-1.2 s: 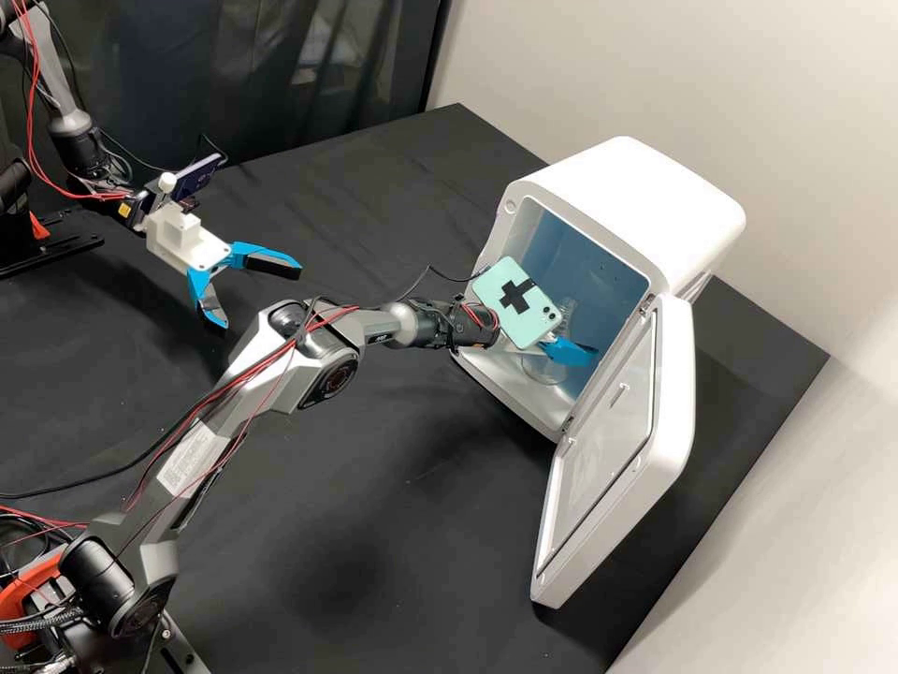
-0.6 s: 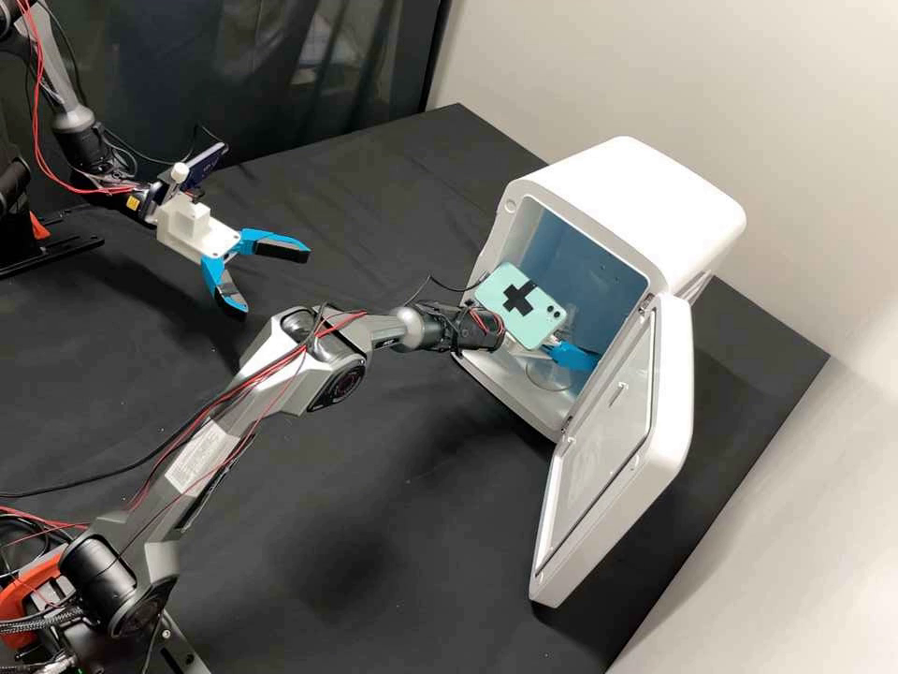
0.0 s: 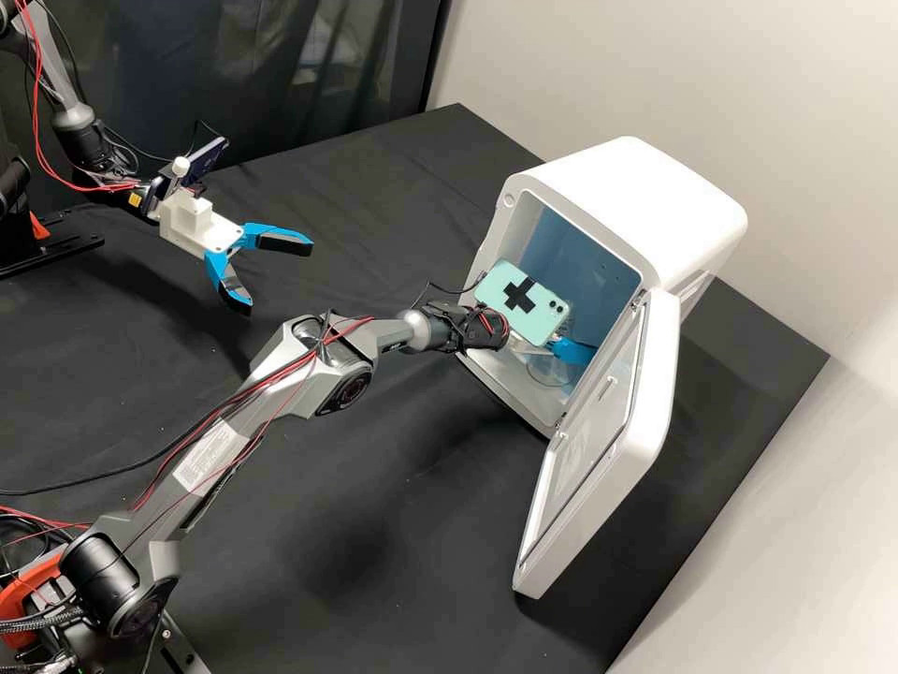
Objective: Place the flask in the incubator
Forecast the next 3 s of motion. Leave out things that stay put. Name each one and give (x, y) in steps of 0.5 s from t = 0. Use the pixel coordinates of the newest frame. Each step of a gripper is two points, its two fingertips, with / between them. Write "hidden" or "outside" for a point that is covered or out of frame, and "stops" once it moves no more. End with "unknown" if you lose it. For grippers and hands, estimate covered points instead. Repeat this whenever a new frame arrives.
right gripper: (599, 358)/(595, 344) (603, 348)/(596, 336) (605, 369)/(599, 353) (601, 377)/(595, 357) stops

